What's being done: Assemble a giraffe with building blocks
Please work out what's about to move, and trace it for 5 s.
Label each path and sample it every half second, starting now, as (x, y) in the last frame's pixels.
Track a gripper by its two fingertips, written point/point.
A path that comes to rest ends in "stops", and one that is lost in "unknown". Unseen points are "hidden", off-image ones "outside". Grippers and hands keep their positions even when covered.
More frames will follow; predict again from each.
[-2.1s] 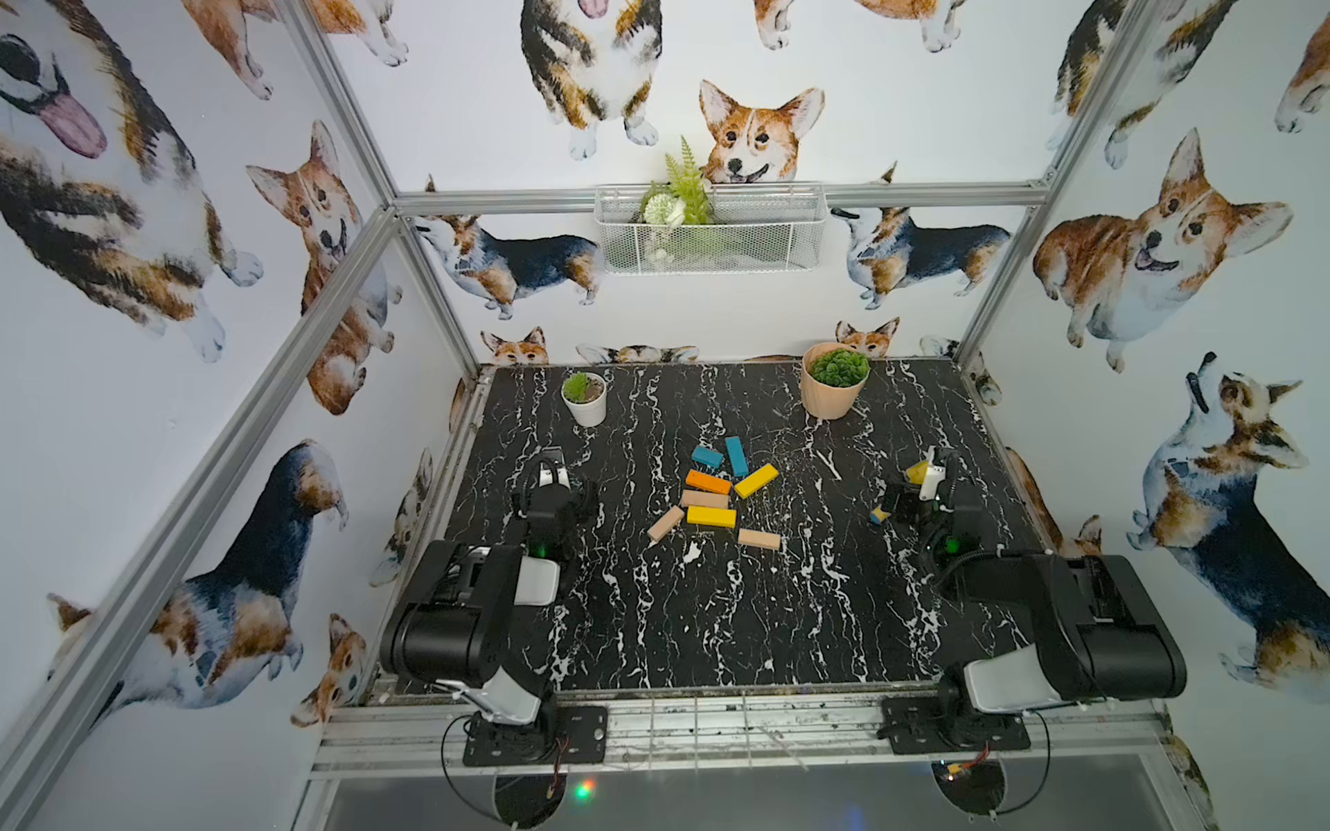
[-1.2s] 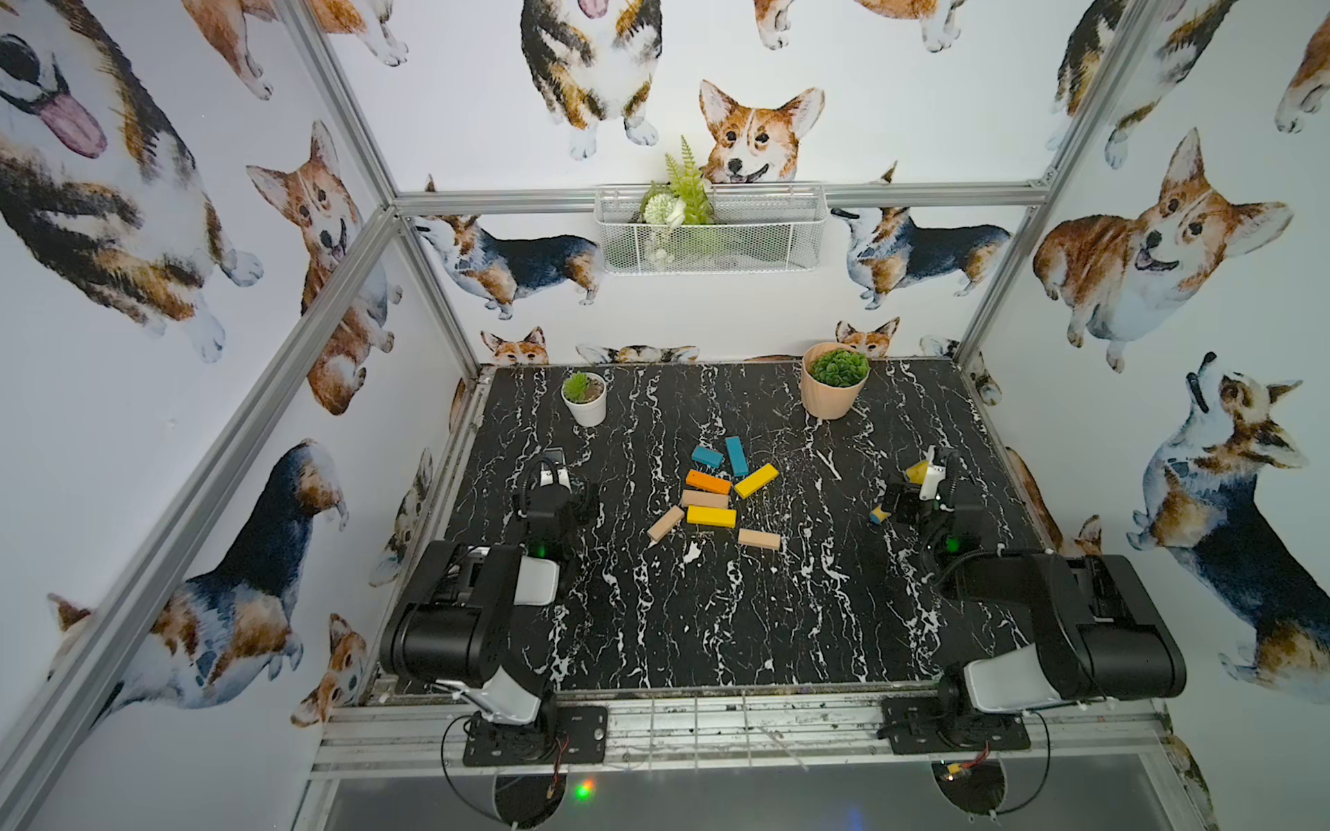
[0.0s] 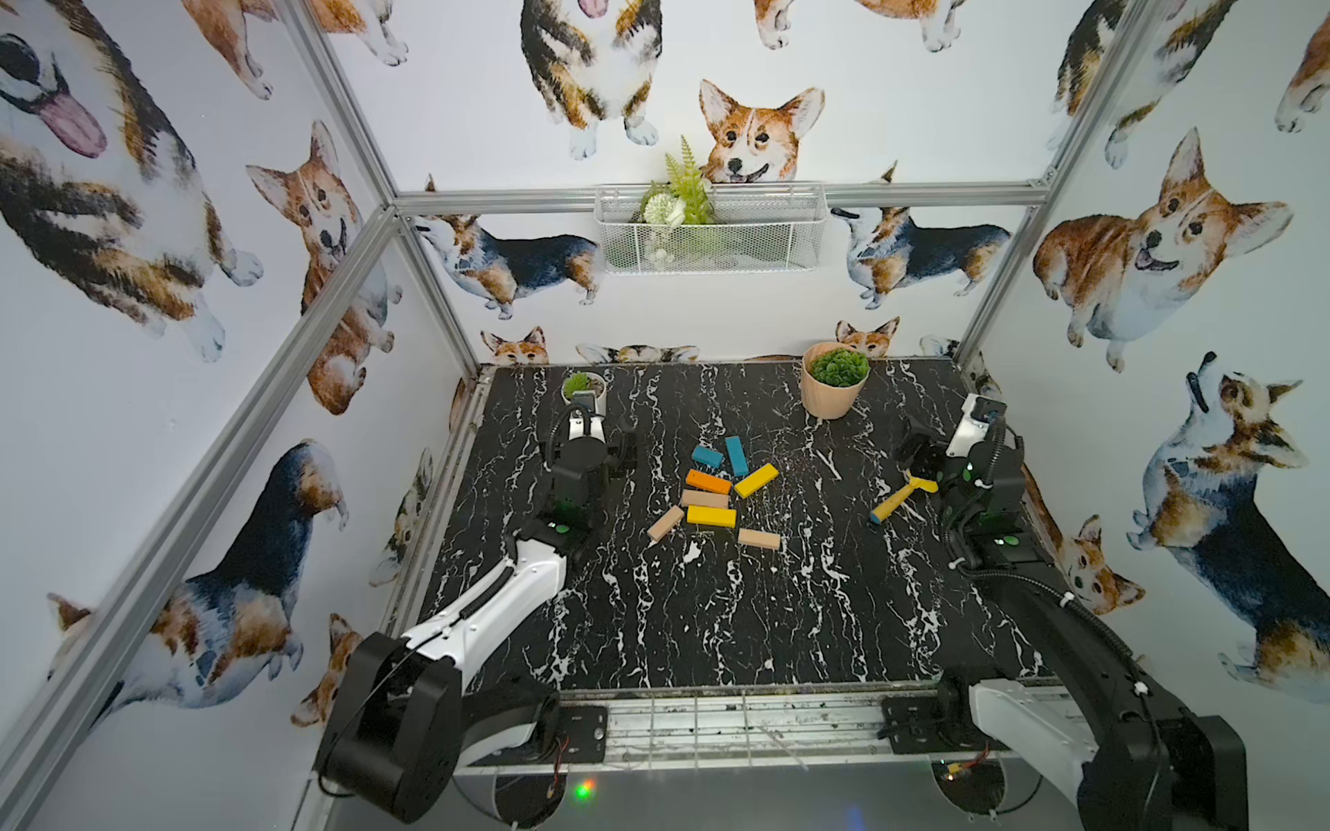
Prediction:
left gripper: (549, 447)/(632, 443) (580, 450)/(650, 449) (637, 443)/(692, 445) (677, 444)/(721, 446) (692, 456)/(728, 456) (696, 453)/(726, 459) (681, 438)/(706, 440) (660, 432)/(687, 426) (654, 433)/(681, 425) (651, 434)/(681, 425) (633, 455)/(675, 449)
right gripper: (906, 449)/(989, 447) (884, 478)/(952, 476) (862, 499)/(922, 495) (850, 506)/(908, 500) (846, 505)/(905, 499) (846, 505)/(904, 499) (846, 505)/(904, 499) (845, 505)/(903, 499) (843, 504)/(901, 498) (841, 501)/(899, 495) (814, 485)/(867, 478)

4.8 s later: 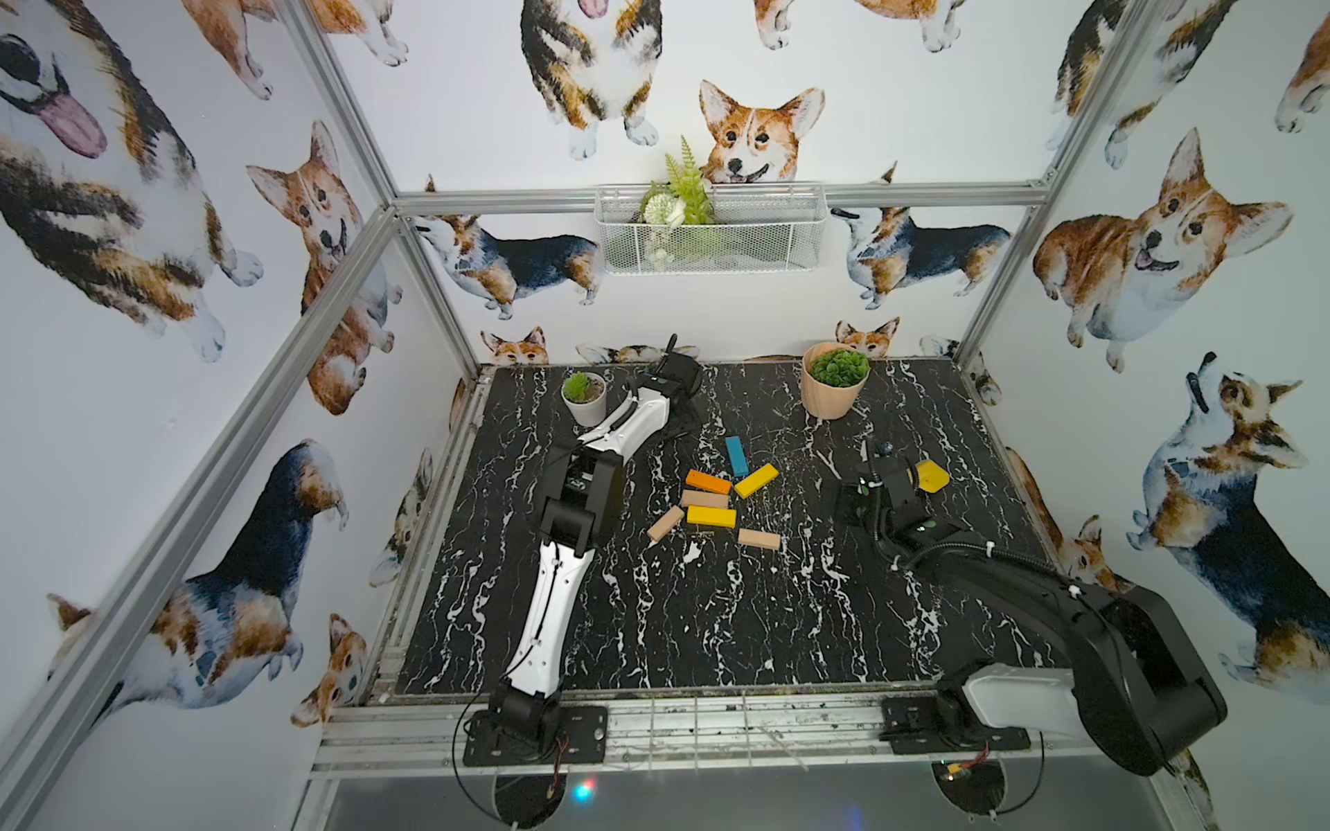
long teal block: (736, 457) (736, 457) (736, 457) (729, 446) (727, 443) (714, 423) (697, 423) (693, 428) stops
left gripper: (648, 434)/(684, 424) (616, 478)/(664, 477) (589, 512)/(648, 519) (588, 509)/(646, 517) (585, 504)/(643, 512) (572, 499)/(631, 506) stops
right gripper: (839, 499)/(898, 492) (784, 469)/(832, 461) (735, 449)/(771, 442) (722, 454)/(745, 448) (721, 453)/(742, 447) (708, 433)/(729, 427) (691, 431)/(710, 425) (685, 435)/(704, 429) (682, 438)/(701, 431) (680, 438)/(702, 431) (694, 441)/(720, 432)

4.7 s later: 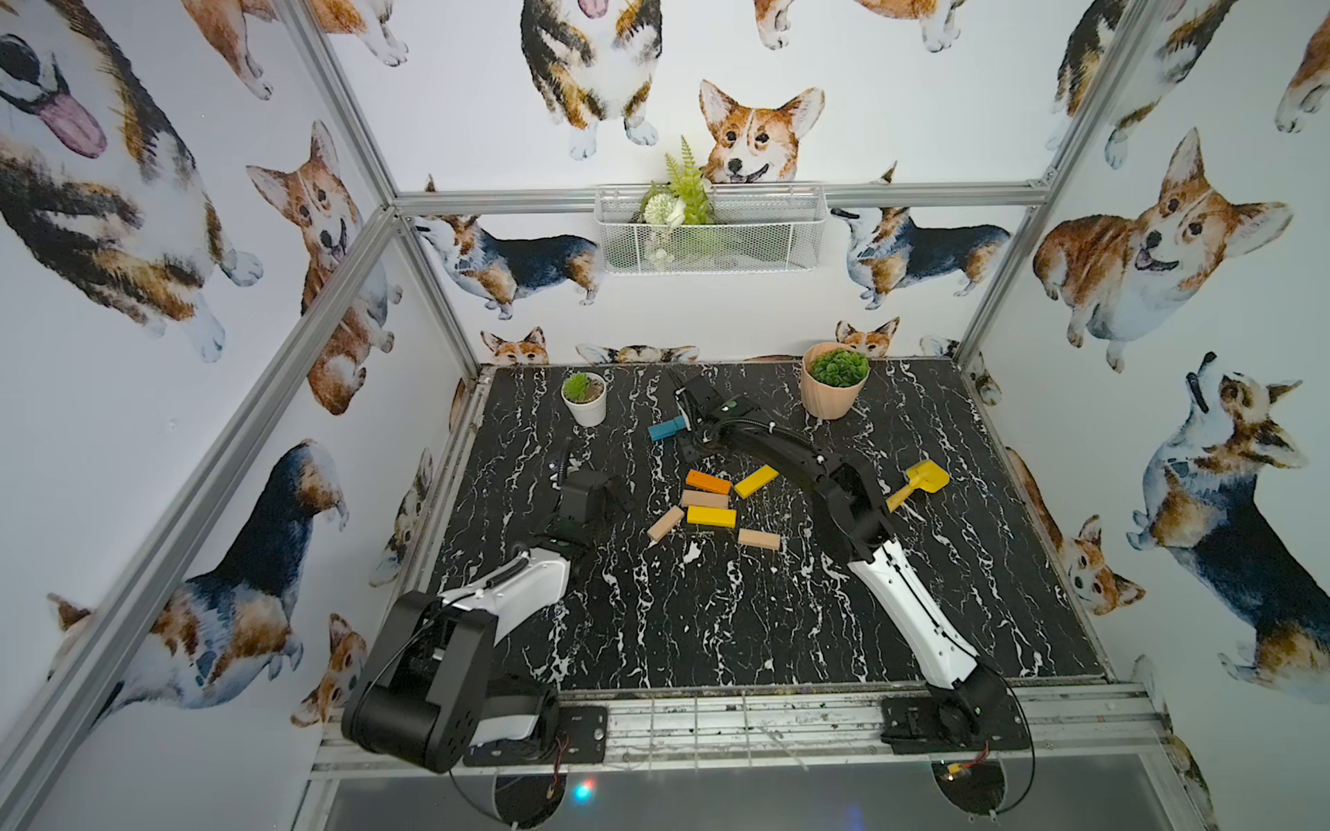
left gripper: (567, 497)/(625, 503) (574, 495)/(632, 501) (581, 493)/(639, 499) (617, 505)/(667, 517) (586, 514)/(643, 522) stops
right gripper: (679, 438)/(702, 430) (704, 442)/(732, 433) (729, 446)/(761, 436) (742, 472)/(773, 456) (706, 481)/(722, 460) (712, 492)/(723, 473) (720, 488)/(735, 472) (711, 478)/(728, 464) (702, 478)/(719, 465) stops

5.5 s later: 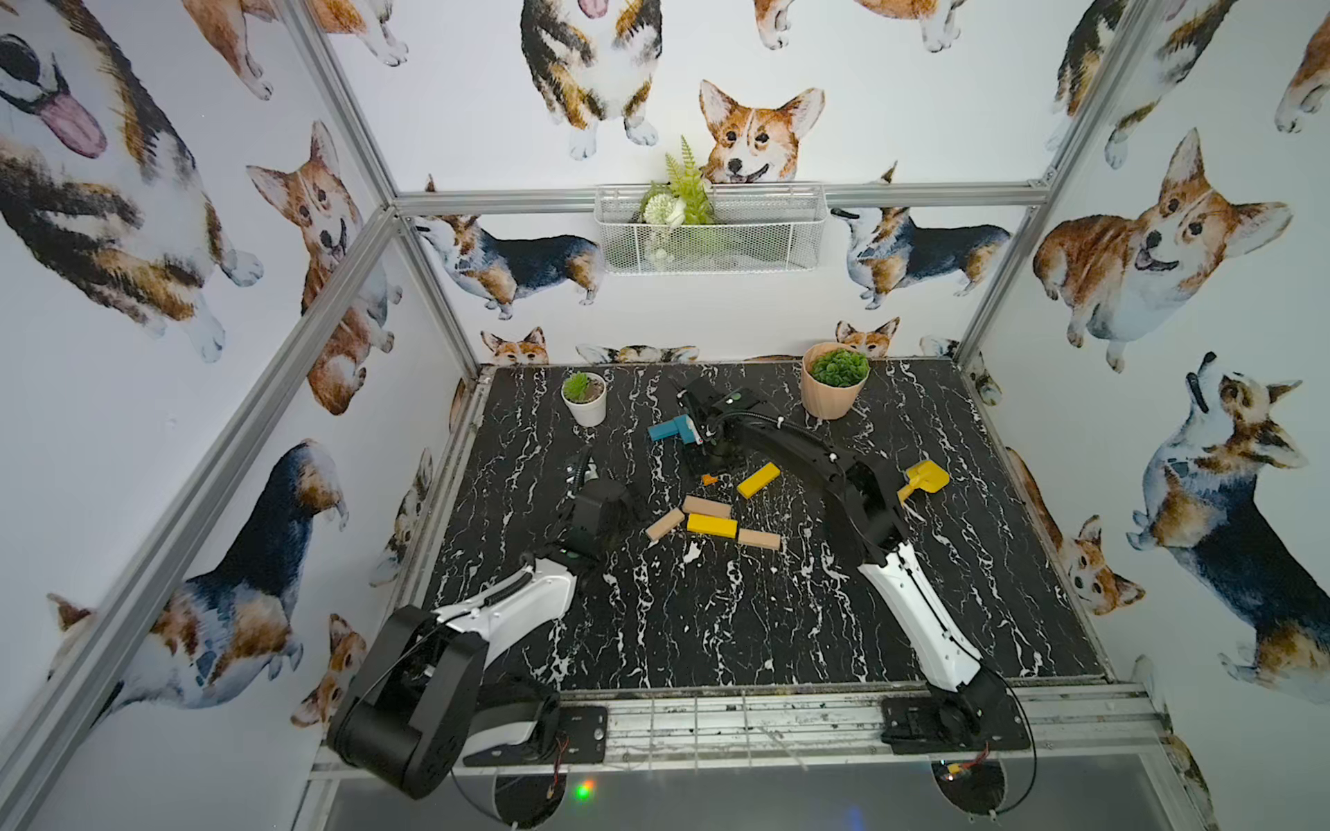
right gripper: (694, 472)/(713, 461) (715, 482)/(741, 469) (710, 511)/(729, 494) (707, 524)/(718, 503) (702, 521)/(711, 501) (705, 521)/(716, 501) (717, 516)/(734, 502) (716, 511)/(735, 499) stops

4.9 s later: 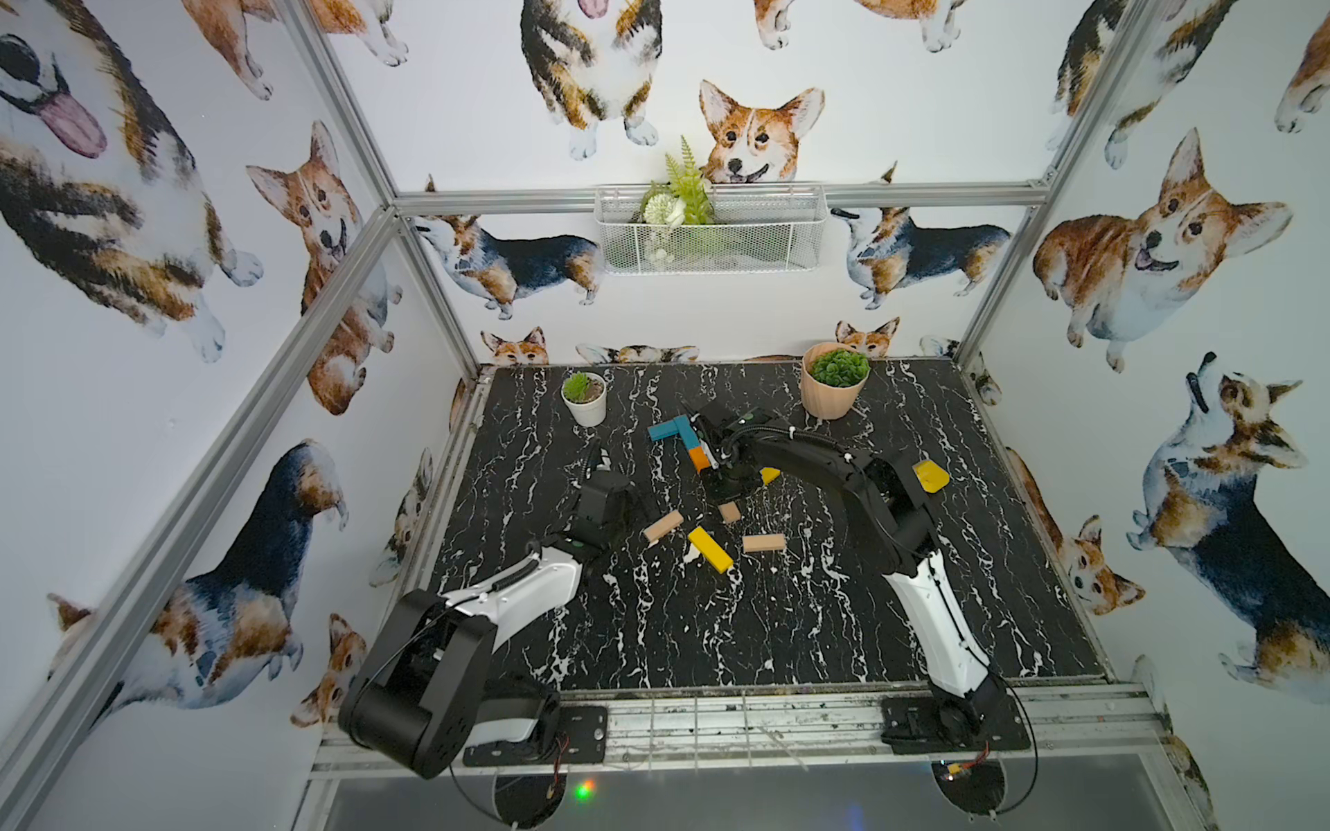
left gripper: (590, 507)/(648, 515) (590, 507)/(648, 515) (590, 507)/(648, 515) (590, 509)/(646, 517) (669, 467)/(713, 476) (752, 463)/(780, 484) (753, 472)/(773, 494) (759, 475)/(773, 496) (760, 484)/(769, 507) stops
right gripper: (711, 505)/(729, 494) (711, 505)/(729, 494) (709, 505)/(729, 492) (727, 480)/(758, 467) (817, 497)/(867, 488) (848, 499)/(902, 493) stops

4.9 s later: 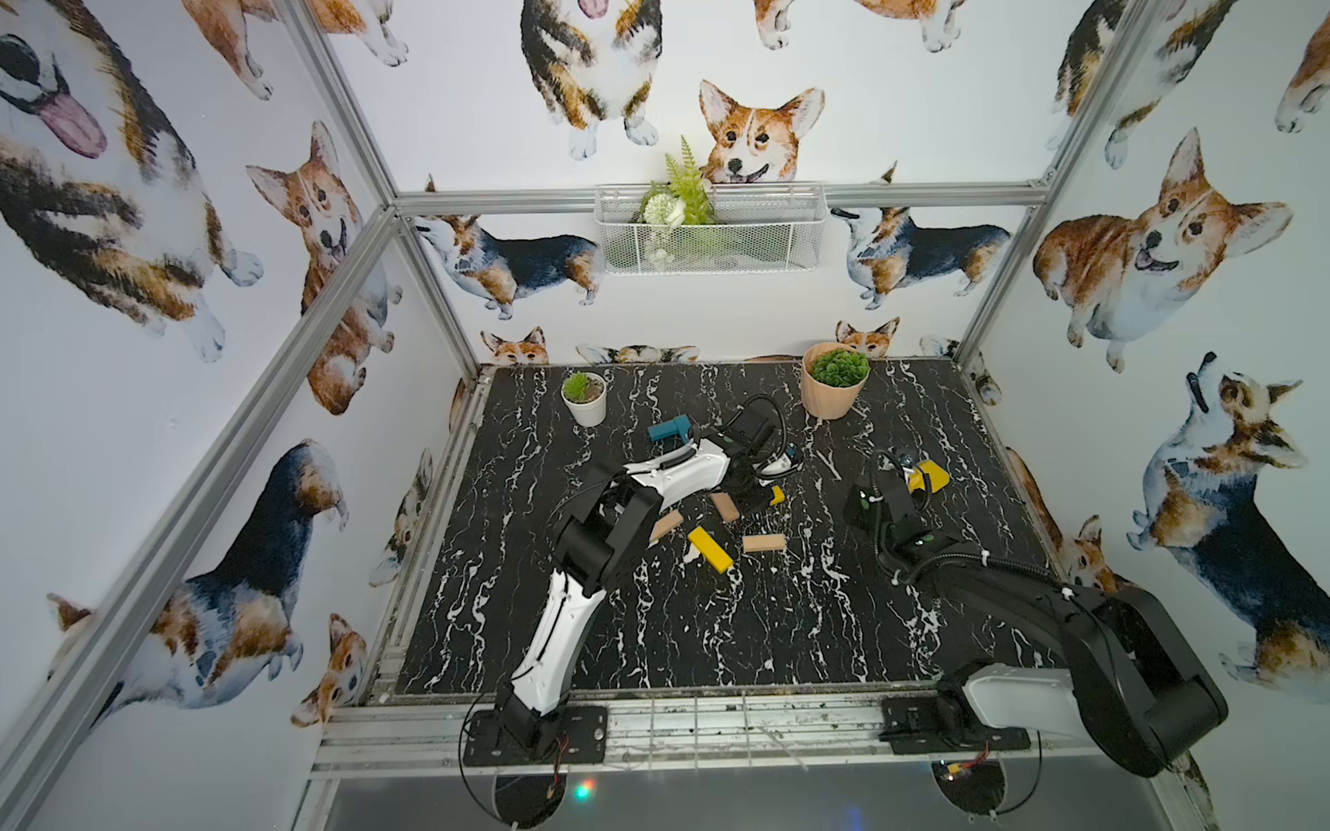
left gripper: (756, 488)/(765, 509) (756, 488)/(763, 509) (754, 487)/(762, 508) (748, 482)/(761, 507) (731, 466)/(755, 486) (692, 501)/(722, 514) (707, 548)/(742, 535) (711, 558)/(739, 543) (711, 554)/(736, 546) (719, 543)/(744, 540) (748, 507)/(773, 505)

